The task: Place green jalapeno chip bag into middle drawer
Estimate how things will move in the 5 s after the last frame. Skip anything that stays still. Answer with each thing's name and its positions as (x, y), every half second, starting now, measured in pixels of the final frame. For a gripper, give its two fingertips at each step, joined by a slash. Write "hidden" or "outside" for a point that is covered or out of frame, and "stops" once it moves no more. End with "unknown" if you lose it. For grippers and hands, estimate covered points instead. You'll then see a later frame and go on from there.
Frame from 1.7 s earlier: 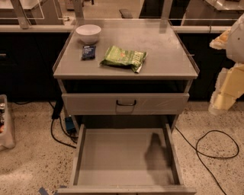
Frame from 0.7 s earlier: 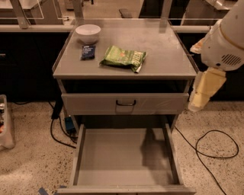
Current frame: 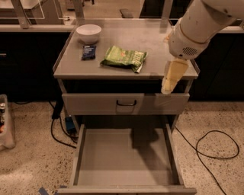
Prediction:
robot gripper with yellow fingers: (164, 40)/(165, 93) (156, 38)/(158, 89) (149, 36)/(150, 85) (140, 34)/(142, 80) (131, 34)/(135, 78) (122, 36)/(128, 78) (117, 38)/(123, 79) (115, 40)/(121, 79) (122, 39)/(128, 77) (131, 38)/(135, 75) (133, 38)/(137, 76)

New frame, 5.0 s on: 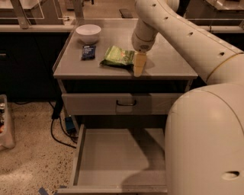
green jalapeno chip bag: (124, 59) (124, 59) (124, 59) (124, 59) (124, 57) (125, 55) (125, 52) (125, 52) (124, 52) (126, 49) (135, 43)
robot gripper with yellow fingers: (133, 38)/(137, 76) (131, 34)/(135, 71) (127, 33)/(131, 69) (122, 33)/(126, 70) (121, 38)/(123, 66) (120, 44)/(122, 60) (120, 51)/(120, 55) (120, 51)/(120, 55) (120, 46)/(120, 50) (122, 38)/(123, 41) (131, 29)/(132, 33)

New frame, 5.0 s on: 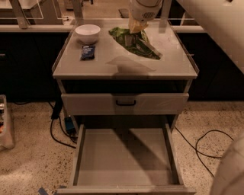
green jalapeno chip bag: (135, 43) (137, 48) (140, 54) (140, 61) (140, 68) (140, 73) (137, 79) (136, 96) (135, 121) (133, 134) (133, 138)
robot gripper with yellow fingers: (131, 29)/(132, 33) (134, 34)/(135, 38) (137, 39)/(138, 43) (137, 46)/(139, 50) (137, 52)/(138, 57) (137, 57)/(138, 62) (134, 64)/(136, 69) (134, 82)/(136, 87) (133, 109)/(135, 113) (132, 124)/(133, 129) (131, 129)/(133, 134)

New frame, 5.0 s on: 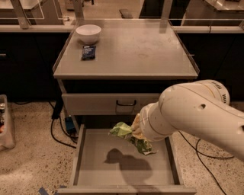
green jalapeno chip bag: (133, 138) (136, 144) (141, 149) (140, 149) (137, 150) (133, 151) (132, 155) (133, 158) (133, 158) (133, 161) (133, 168)
robot gripper with yellow fingers: (131, 129)/(133, 134) (135, 135)/(136, 140) (141, 141)/(142, 145) (140, 141)/(141, 145) (137, 142)/(139, 146) (134, 144)/(135, 148) (133, 147)/(134, 151) (133, 150)/(134, 153) (133, 150)/(133, 153) (134, 146)/(134, 159) (136, 134)/(138, 171)

